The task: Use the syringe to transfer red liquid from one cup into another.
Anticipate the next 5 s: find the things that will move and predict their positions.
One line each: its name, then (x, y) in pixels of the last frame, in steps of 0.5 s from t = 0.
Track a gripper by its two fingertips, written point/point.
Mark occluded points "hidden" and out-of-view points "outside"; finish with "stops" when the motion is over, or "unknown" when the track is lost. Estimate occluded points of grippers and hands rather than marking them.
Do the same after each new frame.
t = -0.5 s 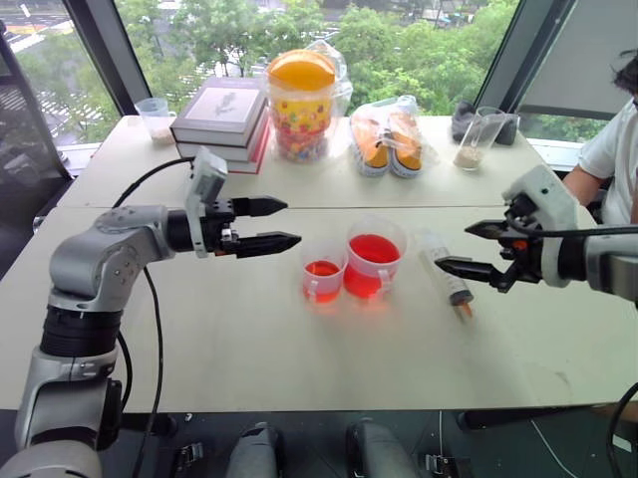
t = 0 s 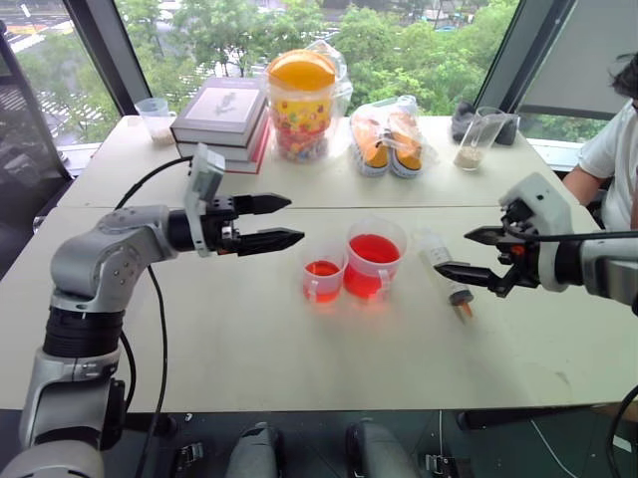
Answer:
clear plastic syringe: (446, 271) (446, 271) (446, 271) (449, 272) (456, 186) (413, 199) (387, 213) (381, 218) (378, 220) (381, 217) (381, 211)
left gripper: (305, 234)/(292, 201) (312, 235)/(299, 201) (319, 235)/(305, 201) (312, 239)/(294, 205) (312, 231)/(296, 196) (335, 210)/(322, 175) (363, 197)/(352, 162) (393, 200)/(384, 176) (395, 184)/(392, 179) (399, 178)/(396, 173) (395, 177)/(389, 162)
right gripper: (433, 267)/(464, 236) (429, 263)/(450, 242) (425, 259)/(437, 249) (424, 267)/(434, 250) (436, 183)/(447, 177) (393, 198)/(415, 188) (368, 213)/(396, 202) (362, 216)/(390, 205) stops

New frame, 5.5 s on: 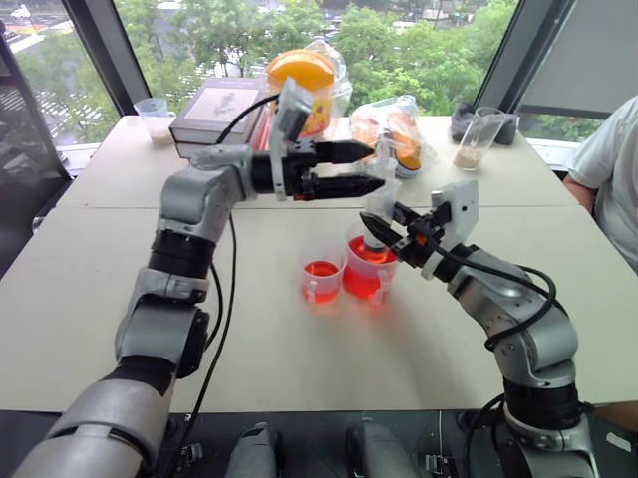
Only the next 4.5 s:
clear plastic syringe: (379, 205) (357, 173) (334, 194) (331, 202) (327, 209) (324, 215) (327, 207) (331, 197) (426, 164) (453, 241)
left gripper: (386, 182)/(375, 150) (330, 170)/(316, 144) (301, 159)/(285, 137) (313, 159)/(302, 142) (324, 159)/(319, 147) (325, 163)/(322, 152) (307, 171)/(299, 148) (288, 186)/(275, 153) (302, 226)/(288, 193) (307, 239)/(293, 205)
right gripper: (359, 213)/(387, 201) (335, 184)/(365, 172) (314, 201)/(343, 187) (311, 207)/(339, 193) (307, 213)/(335, 200) (303, 215)/(331, 201) (306, 206)/(335, 192) (310, 197)/(339, 181) (404, 157)/(422, 147) (431, 235)/(443, 223)

